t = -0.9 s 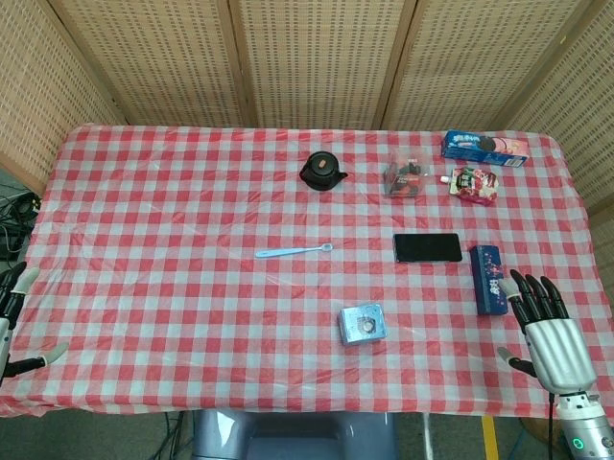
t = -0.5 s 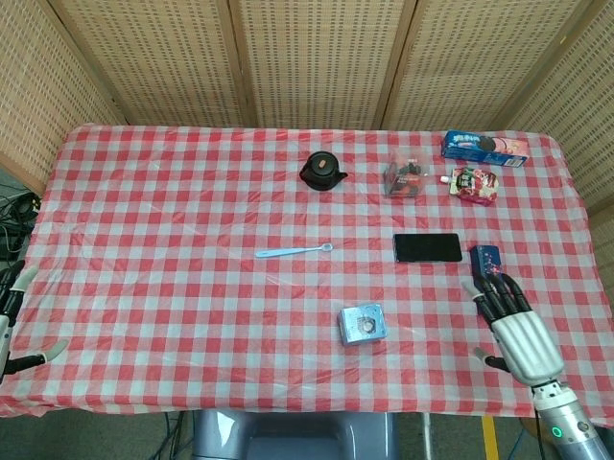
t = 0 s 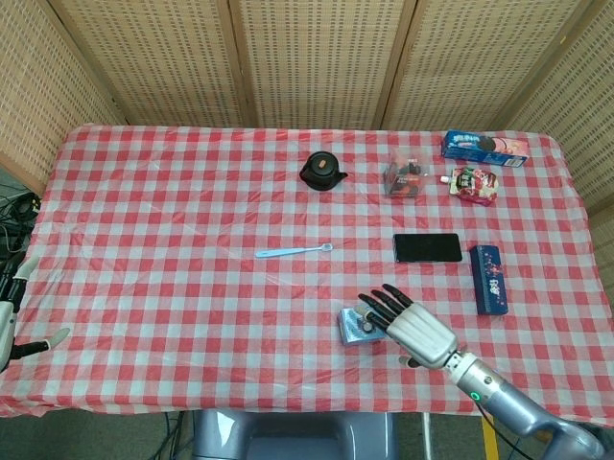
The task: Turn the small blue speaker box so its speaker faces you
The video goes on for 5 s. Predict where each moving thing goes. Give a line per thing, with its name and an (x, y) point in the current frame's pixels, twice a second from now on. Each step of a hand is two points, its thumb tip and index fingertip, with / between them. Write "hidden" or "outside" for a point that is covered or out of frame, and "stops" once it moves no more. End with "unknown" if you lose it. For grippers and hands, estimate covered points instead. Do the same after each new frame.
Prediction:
small blue speaker box: (362, 325) (362, 325) (355, 324) (354, 322) (364, 335) (372, 336) (378, 321) (380, 315) (381, 317) (373, 317) (371, 325)
left robot hand: (68, 330)/(38, 258) (68, 327)/(39, 254) (67, 326)/(39, 253) (67, 322)/(37, 249) (66, 316)/(36, 246) (68, 316)/(40, 245) stops
right robot hand: (400, 359)/(355, 308) (375, 351)/(331, 303) (362, 344)/(332, 306) (358, 335)/(336, 302) (362, 338)/(344, 310) (370, 339)/(350, 309) (376, 326)/(341, 272) (387, 334)/(351, 279) (393, 340)/(362, 293) (389, 337)/(364, 297) (384, 341)/(361, 300)

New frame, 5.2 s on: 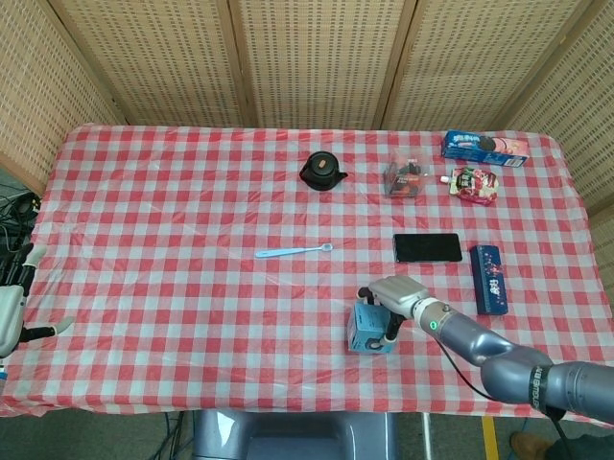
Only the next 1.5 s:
small blue speaker box: (370, 329) (377, 331) (379, 321) (379, 308)
right robot hand: (382, 342)/(360, 301) (387, 341)/(362, 296) (391, 325)/(364, 267) (411, 305)/(385, 245)

